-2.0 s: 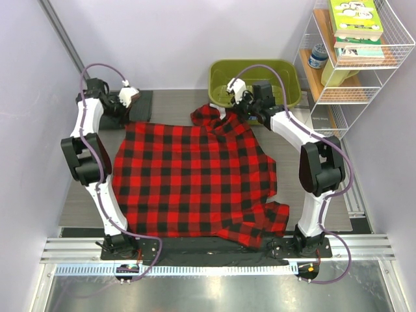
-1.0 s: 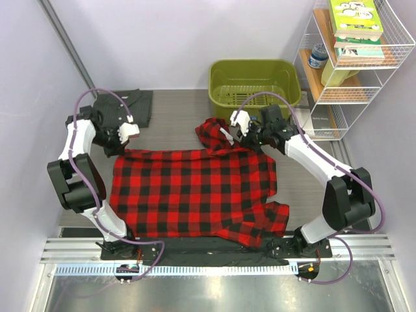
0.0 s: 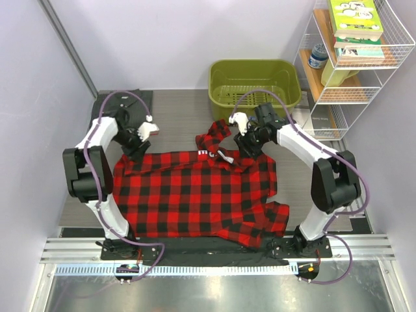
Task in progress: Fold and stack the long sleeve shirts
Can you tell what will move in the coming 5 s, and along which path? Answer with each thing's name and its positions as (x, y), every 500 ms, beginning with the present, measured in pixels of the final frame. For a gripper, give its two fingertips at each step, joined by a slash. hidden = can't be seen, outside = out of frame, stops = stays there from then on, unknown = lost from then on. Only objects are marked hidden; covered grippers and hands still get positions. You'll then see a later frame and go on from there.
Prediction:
robot's left gripper: (138, 156)/(142, 162) (143, 157)/(146, 160) (146, 150)/(153, 156) (141, 131)/(151, 139) (139, 136)/(150, 144) (147, 156)/(157, 166) (155, 156)/(164, 165) (138, 140)/(157, 149) (139, 135)/(158, 144) (173, 150)/(180, 172) (186, 163)/(194, 182)
robot's right gripper: (241, 156)/(245, 150) (246, 164)/(250, 159) (231, 151)/(242, 137) (206, 147)/(218, 137) (207, 148)/(209, 144) (220, 197)/(215, 180) (210, 164)/(216, 151) (205, 164)/(212, 159) (203, 157)/(203, 157) (196, 174)/(196, 174) (205, 170)/(205, 170)

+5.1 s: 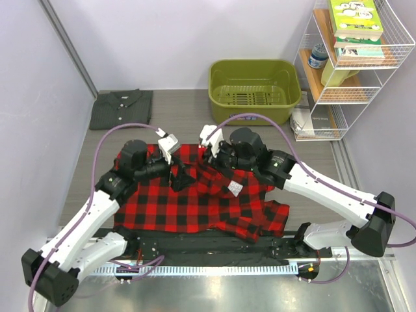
robot's left gripper: (183, 163)/(196, 179) (189, 154)/(207, 169) (199, 147)/(204, 150) (206, 167)/(206, 167) (212, 198)/(212, 198) (210, 171)/(210, 171) (210, 166)/(210, 166) (210, 168)/(210, 169) (160, 147)/(163, 151) (147, 170)/(149, 173) (147, 144)/(157, 159)
robot's right gripper: (204, 161)/(204, 161) (205, 144)/(205, 144) (202, 137)/(202, 137) (208, 126)/(230, 114) (220, 149)/(232, 137) (230, 159)/(239, 144) (236, 170)/(240, 149) (219, 163)/(219, 161) (224, 171)/(224, 170) (226, 170)/(226, 169) (219, 160)/(219, 159)

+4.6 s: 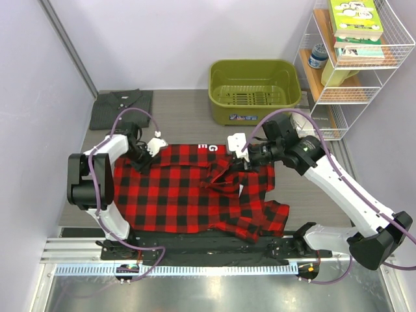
red and black plaid shirt: (197, 190) (197, 190) (197, 190) (197, 190) (197, 190) (197, 189) (197, 189) (197, 190) (197, 190) (197, 190) (197, 181)
robot's left gripper: (146, 172)/(147, 174) (154, 129)/(164, 150) (187, 155)/(194, 179) (202, 162)/(202, 163) (190, 167)/(190, 167) (167, 147)/(167, 147) (149, 162)/(149, 162) (135, 162)/(144, 161) (122, 134)/(131, 134) (127, 154)/(130, 154) (128, 141)/(132, 142)
robot's right gripper: (227, 169)/(226, 168) (215, 159)/(215, 158) (206, 159)/(205, 158) (202, 161)/(202, 160) (225, 150)/(232, 131) (228, 159)/(232, 155) (236, 165)/(240, 160) (242, 161)/(246, 157) (244, 153)/(248, 149) (251, 160)/(253, 157) (252, 151)/(254, 148)

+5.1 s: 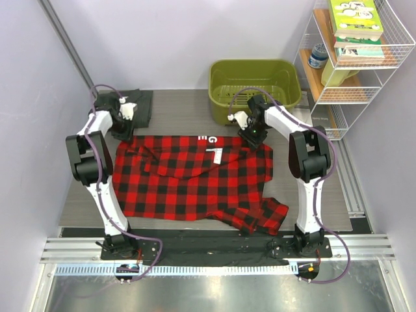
red and black plaid shirt: (197, 180) (197, 178) (198, 172) (198, 172) (198, 172) (195, 173) (194, 173) (193, 171) stops
robot's left gripper: (128, 141)/(133, 142) (146, 153)/(152, 156) (147, 153)/(154, 155) (156, 160)/(163, 168) (154, 168)/(162, 176) (153, 169)/(161, 177) (149, 173)/(156, 182) (123, 193)/(125, 202) (122, 186)/(123, 197) (124, 198)/(125, 209) (124, 205)/(124, 206)
robot's right gripper: (252, 151)/(254, 148) (251, 160)/(253, 156) (254, 154)/(259, 149) (286, 214)/(283, 199) (278, 230)/(274, 223) (235, 219)/(235, 219) (214, 207)/(214, 207) (216, 171)/(216, 171) (214, 157)/(214, 157) (206, 147)/(206, 147) (210, 147)/(210, 147)

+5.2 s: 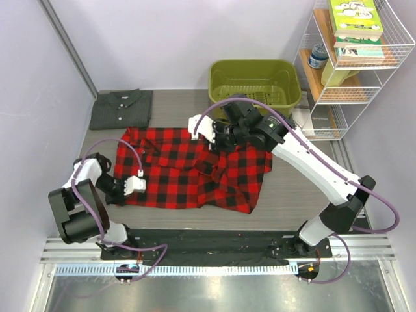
red and black plaid shirt: (193, 168) (195, 162) (196, 158) (196, 154) (195, 154) (195, 154) (195, 155) stops
robot's left gripper: (124, 205)/(124, 205) (122, 189)/(122, 189) (126, 169)/(126, 169) (127, 163)/(127, 163) (133, 163)/(134, 165) (151, 121)/(161, 133) (196, 112)/(206, 125) (208, 123)/(208, 123) (216, 138)/(216, 138) (221, 151)/(221, 151) (221, 131)/(221, 131)
robot's right gripper: (211, 146)/(211, 146) (215, 125)/(215, 125) (214, 98)/(214, 98) (212, 94)/(212, 94) (216, 100)/(216, 100) (213, 112)/(213, 112) (205, 121)/(205, 121) (210, 123)/(212, 112) (253, 129)/(257, 128) (248, 165)/(249, 164) (256, 186)/(256, 186)

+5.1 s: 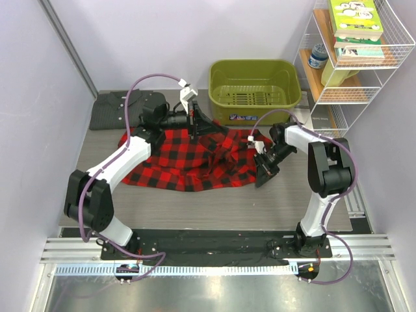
robot's left gripper: (221, 129)/(221, 129) (222, 122)/(223, 122) (215, 115)/(215, 116) (212, 113)/(212, 113) (207, 126)/(207, 129) (151, 143)/(155, 151) (127, 161)/(133, 167) (130, 164)/(132, 167) (120, 162)/(120, 162) (124, 167)/(124, 167) (121, 158)/(121, 158)
robot's right gripper: (257, 186)/(257, 186) (243, 140)/(253, 127) (226, 150)/(233, 135) (216, 154)/(225, 137) (227, 136)/(227, 136) (236, 134)/(236, 134) (233, 149)/(233, 149) (233, 148)/(233, 148) (231, 145)/(231, 145) (234, 140)/(234, 140) (239, 143)/(239, 143)

